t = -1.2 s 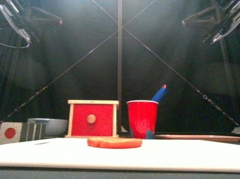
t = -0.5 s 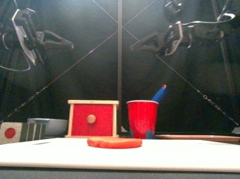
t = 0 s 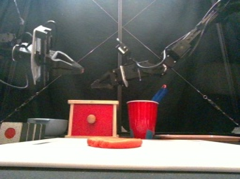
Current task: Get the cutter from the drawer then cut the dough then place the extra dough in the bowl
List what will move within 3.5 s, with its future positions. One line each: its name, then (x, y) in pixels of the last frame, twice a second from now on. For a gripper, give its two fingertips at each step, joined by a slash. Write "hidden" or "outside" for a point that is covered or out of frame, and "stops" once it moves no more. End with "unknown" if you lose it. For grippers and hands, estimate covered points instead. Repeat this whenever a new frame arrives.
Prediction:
left gripper: (83, 69)/(82, 72) (90, 81)/(85, 91) (97, 93)/(88, 111) (95, 108)/(85, 124) (98, 113)/(88, 127) (97, 117)/(90, 126) (96, 117)/(89, 126) (95, 117)/(88, 126)
right gripper: (91, 86)/(92, 87) (88, 92)/(90, 94) (85, 99)/(87, 100) (85, 99)/(87, 100) (85, 99)/(87, 100) (85, 99)/(87, 100) (84, 99)/(86, 100) (83, 99)/(84, 100)

